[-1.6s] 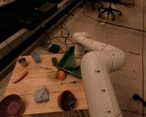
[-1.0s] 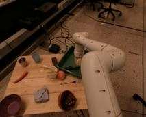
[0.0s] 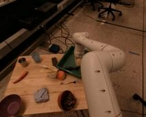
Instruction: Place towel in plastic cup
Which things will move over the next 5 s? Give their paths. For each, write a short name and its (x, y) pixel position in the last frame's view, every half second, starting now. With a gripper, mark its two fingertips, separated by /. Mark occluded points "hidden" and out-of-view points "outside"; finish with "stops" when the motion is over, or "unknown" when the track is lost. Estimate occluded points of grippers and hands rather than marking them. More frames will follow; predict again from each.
robot's right gripper: (77, 68)/(75, 63) (75, 67)/(72, 63) (69, 69)/(66, 64) (67, 68)/(63, 63) (57, 68)/(52, 63) (51, 72)/(43, 67) (49, 73)/(42, 69) (48, 77)/(40, 73) (44, 87)/(35, 85) (45, 91)/(36, 90) (49, 92)/(40, 91)

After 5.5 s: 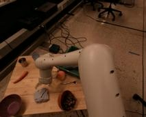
grey-blue towel: (42, 95) (42, 95) (41, 95) (42, 96) (42, 92) (40, 81) (41, 71) (48, 66) (48, 65) (48, 62) (47, 58)
robot's right gripper: (52, 92)/(36, 90) (51, 92)/(35, 91) (47, 94)/(38, 93) (44, 93)/(43, 93) (43, 87)/(42, 87) (38, 77)/(37, 76) (43, 66)/(42, 65) (51, 62)/(50, 62) (51, 62)/(50, 62) (50, 60)/(49, 59) (50, 54)/(50, 53)

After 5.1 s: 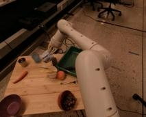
grey-blue towel: (47, 57) (44, 58) (42, 58) (41, 58) (41, 57) (40, 56) (40, 56) (39, 55) (38, 54) (37, 54) (36, 53)
robot's right gripper: (49, 54)/(49, 53) (45, 54)/(44, 54) (45, 55)/(44, 55) (43, 56)/(42, 55) (43, 54)/(42, 54) (43, 53)/(42, 52) (43, 53)/(42, 52) (43, 53)/(42, 52) (39, 52)/(38, 52) (39, 52)/(38, 52) (38, 52)/(37, 51)

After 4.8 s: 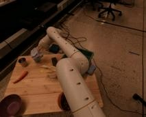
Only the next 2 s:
grey-blue towel: (37, 53) (36, 53) (35, 52) (34, 52) (34, 52)

